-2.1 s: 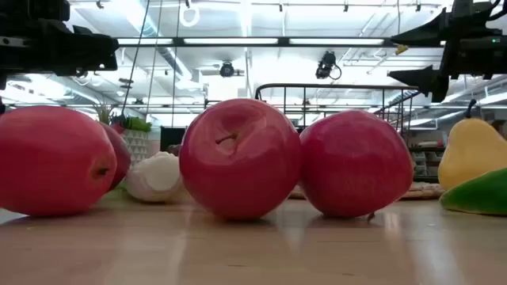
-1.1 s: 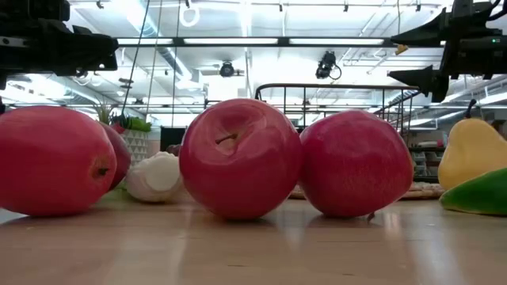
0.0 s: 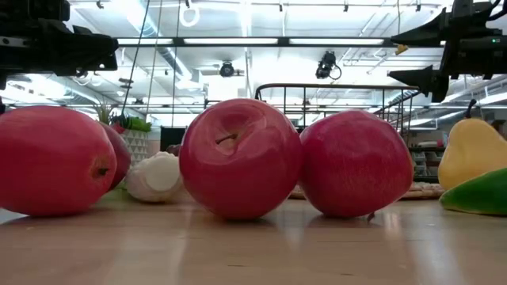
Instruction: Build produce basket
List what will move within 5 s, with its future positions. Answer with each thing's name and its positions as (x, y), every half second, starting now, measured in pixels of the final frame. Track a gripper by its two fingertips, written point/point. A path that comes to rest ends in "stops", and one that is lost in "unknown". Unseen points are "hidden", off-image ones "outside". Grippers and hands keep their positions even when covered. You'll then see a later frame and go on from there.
robot's left gripper: (117, 45)/(114, 44) (117, 44)/(114, 44) (118, 37)/(115, 35) outside outside outside outside stops
robot's right gripper: (389, 43)/(387, 74) (395, 24)/(388, 61) outside outside/(393, 28) (408, 28)/(388, 66) (419, 43)/(400, 75) (474, 65)/(446, 89) outside/(470, 95) (505, 119)/(465, 119) (477, 114)/(453, 115) (473, 115)/(461, 116)

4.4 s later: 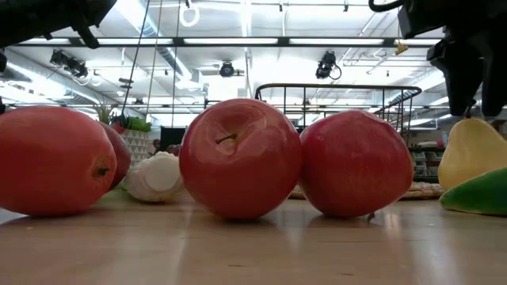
yellow pear: (474, 159) (474, 159) (474, 159) (474, 159) (451, 115) (402, 46) (346, 44) (313, 101) hidden hidden hidden
robot's right gripper: (481, 114)/(454, 115) (474, 115)/(460, 116) (470, 116)/(465, 116) (470, 116)/(469, 116) (462, 70)/(462, 70) outside (348, 6)/(348, 6) (311, 79)/(311, 79) (313, 115)/(313, 115) (318, 127)/(318, 127) (318, 128)/(319, 128)

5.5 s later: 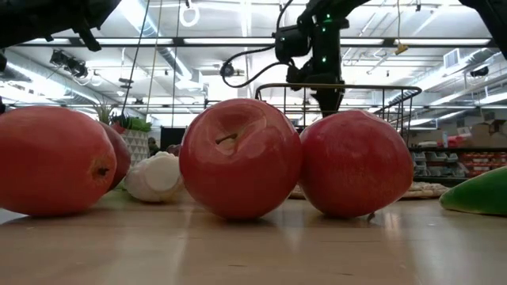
robot's right gripper: (327, 124)/(328, 123) (350, 65)/(352, 69) (416, 35)/(414, 45) outside outside outside outside outside outside outside outside

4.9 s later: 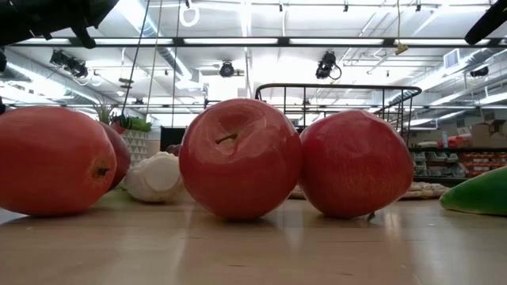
robot's right gripper: outside outside outside (375, 16)/(375, 16) (339, 85)/(339, 85) (338, 125)/(338, 125) (336, 126)/(335, 125) (338, 117)/(335, 116) (343, 56)/(342, 65) (408, 37)/(399, 52) (477, 89)/(464, 97)

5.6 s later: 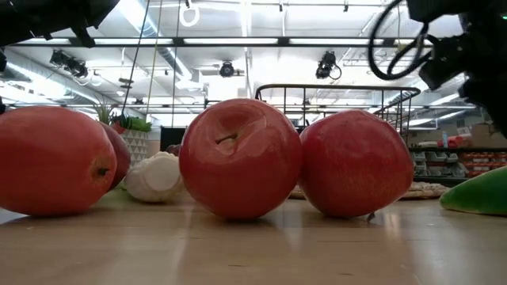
orange: hidden hidden hidden hidden hidden (377, 15) (369, 59) (359, 113) hidden hidden hidden
robot's right gripper: outside outside outside outside outside/(484, 94) outside/(376, 37) (337, 67)/(338, 91) (341, 113)/(352, 132) (352, 130)/(352, 138) (356, 146)/(351, 152) (351, 128)/(346, 135)

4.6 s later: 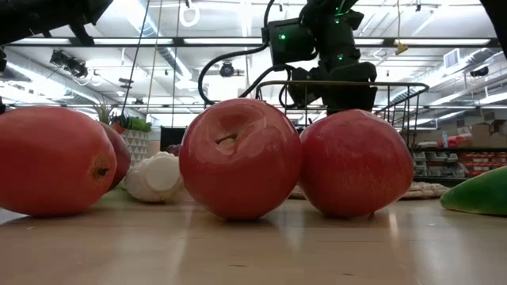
dark red apple: (355, 164) (355, 164) (355, 164) (355, 164) (355, 164) (355, 164) (354, 165) (353, 163) (357, 130) (337, 44) (304, 4)
glossy red apple: (240, 159) (240, 159) (240, 159) (240, 159) (240, 159) (240, 159) (239, 159) (238, 158) (255, 158) (295, 159) (307, 160)
robot's right gripper: (357, 145)/(352, 151) (345, 116)/(341, 124) (286, 13)/(276, 46) outside/(274, 19) outside/(298, 56) (350, 82)/(323, 99) (365, 139)/(336, 135) (364, 165)/(333, 154) (374, 126)/(342, 131) (347, 3)/(328, 47) (296, 6)/(299, 33)

